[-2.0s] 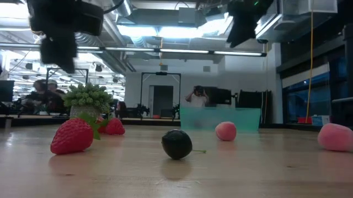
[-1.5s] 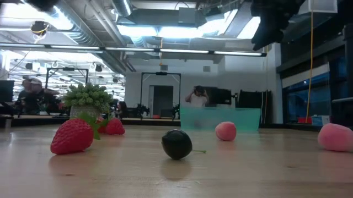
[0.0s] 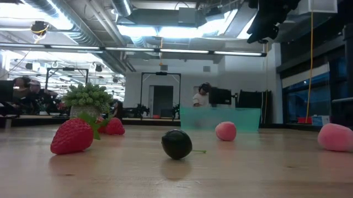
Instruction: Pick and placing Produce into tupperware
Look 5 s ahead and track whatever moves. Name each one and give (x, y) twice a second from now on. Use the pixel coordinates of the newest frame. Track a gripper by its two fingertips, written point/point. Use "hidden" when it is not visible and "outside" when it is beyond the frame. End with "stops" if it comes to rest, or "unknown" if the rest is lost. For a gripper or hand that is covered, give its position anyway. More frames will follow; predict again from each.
red strawberry: hidden hidden (56, 51) (148, 48) (173, 56) (185, 56) (195, 85) (196, 107) (196, 116) (197, 117) (197, 119)
robot's left gripper: outside outside outside (164, 54)/(170, 48) (172, 59)/(176, 57) (187, 59)/(190, 57) (196, 96)/(200, 95) (196, 110)/(199, 109) (194, 111)/(200, 108) (188, 85)/(193, 80) (145, 54)/(148, 48)
robot's right gripper: (248, 33)/(248, 43) (248, 34)/(248, 43) (248, 34)/(248, 43) (244, 30)/(242, 38) (247, 33)/(245, 41) (242, 38)/(246, 40) (233, 16)/(238, 19) (234, 20)/(239, 22) (235, 21)/(240, 23) (237, 24)/(242, 26) (240, 30)/(246, 32)

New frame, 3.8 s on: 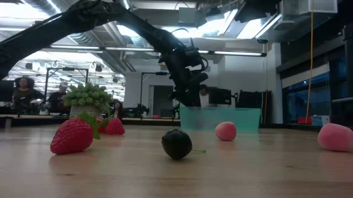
robot's left gripper: (195, 111)/(200, 108) (196, 101)/(203, 97) (160, 64)/(164, 60) (114, 58)/(116, 52) (92, 79)/(93, 74) (118, 79)/(123, 75) (128, 74)/(134, 68) (137, 70)/(143, 66) (147, 63)/(151, 58) (139, 63)/(142, 56) (139, 61)/(142, 55)
robot's right gripper: (235, 20)/(240, 22) (236, 22)/(240, 24) (238, 26)/(243, 29) (241, 30)/(246, 33) (241, 31)/(246, 33) (239, 25)/(246, 25) (238, 9)/(245, 11) (236, 14)/(243, 15) (221, 43)/(225, 47) (241, 44)/(241, 52) (284, 48)/(273, 59)

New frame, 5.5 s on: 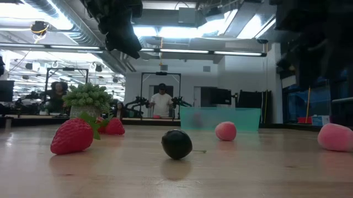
pink peach: (336, 137) (336, 137) (336, 137) (336, 137) (336, 137) (336, 137) (333, 137) (279, 86) (232, 52) (221, 69) (220, 91)
robot's left gripper: (138, 58)/(140, 51) (140, 58)/(142, 49) (142, 74)/(141, 68) (144, 81)/(143, 75) (145, 80)/(144, 75) (145, 80)/(145, 74) (145, 80)/(145, 74) (145, 79)/(145, 74) (149, 81)/(149, 77) (160, 84)/(164, 82) (160, 85)/(165, 83)
robot's right gripper: (330, 79)/(303, 91) (329, 79)/(299, 89) (336, 96)/(299, 106) outside/(314, 112) outside/(319, 144) outside/(313, 147) outside/(322, 148) (275, 86)/(268, 89) (224, 54)/(226, 55) (215, 76)/(217, 76) (217, 94)/(220, 94)

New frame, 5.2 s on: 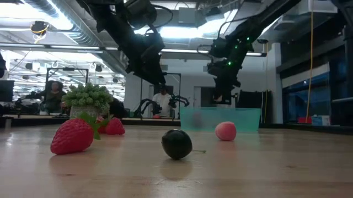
pink peach: (219, 100) (219, 114) (218, 119) (217, 121) stops
robot's left gripper: (159, 86)/(164, 84) (157, 86)/(162, 85) (157, 86)/(162, 85) (157, 86)/(163, 85) (157, 86)/(163, 85) (157, 86)/(163, 85) (157, 86)/(162, 85) (157, 86)/(163, 85) (158, 86)/(163, 85) (161, 84)/(166, 82) (162, 81)/(167, 77)
robot's right gripper: (215, 99)/(217, 100) (216, 115)/(218, 115) (225, 117)/(227, 117) (226, 123)/(229, 123) (224, 123)/(229, 123) (220, 92)/(225, 93) (223, 64)/(225, 68) (236, 82)/(230, 88) (247, 86)/(237, 95) (259, 80)/(239, 94) (260, 98)/(237, 105)

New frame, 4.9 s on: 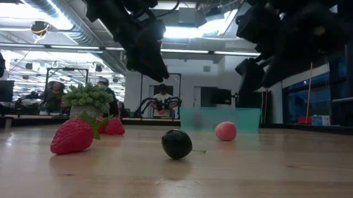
pink peach: (226, 131) (226, 131) (226, 131) (218, 105) (210, 76) (220, 102) (222, 120) (228, 123) (233, 123) stops
robot's left gripper: (163, 82)/(167, 78) (163, 79)/(167, 75) (163, 79)/(167, 75) (162, 79)/(167, 75) (160, 82)/(165, 79) (160, 84)/(166, 82) (159, 85)/(164, 83) (159, 85)/(164, 84) (157, 87)/(162, 85) (157, 86)/(163, 84) (142, 93)/(145, 89)
robot's right gripper: (264, 87)/(240, 98) (237, 132)/(223, 130) (229, 141)/(215, 137) (209, 115)/(208, 116) (199, 67)/(200, 68) (213, 103)/(215, 104) (217, 122)/(219, 122) (212, 115)/(217, 117) (211, 92)/(216, 95) (219, 55)/(222, 61) (232, 34)/(232, 43)

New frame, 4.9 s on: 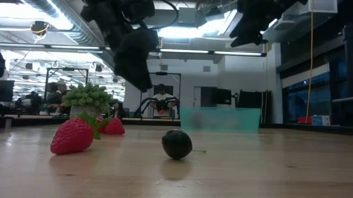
red strawberry: (114, 127) (114, 127) (114, 127) (114, 127) (112, 127) (111, 127) (111, 127) (159, 87) (177, 84) (185, 92) (193, 100)
robot's left gripper: (146, 92)/(150, 88) (130, 88)/(131, 81) (126, 98)/(129, 93) (125, 116)/(129, 115) (117, 128)/(119, 130) (114, 133)/(114, 134) (113, 133)/(114, 134) (163, 94)/(165, 93) (189, 83)/(193, 81) (207, 93)/(211, 90) (197, 99)/(201, 97)
robot's right gripper: (230, 37)/(231, 46) (238, 35)/(235, 46) (239, 37)/(236, 48) (239, 38)/(236, 48) (240, 38)/(237, 49) (240, 38)/(237, 49) (241, 39)/(238, 50) (240, 39)/(237, 49) (223, 18)/(225, 23) (222, 13)/(224, 18) (223, 16)/(225, 21)

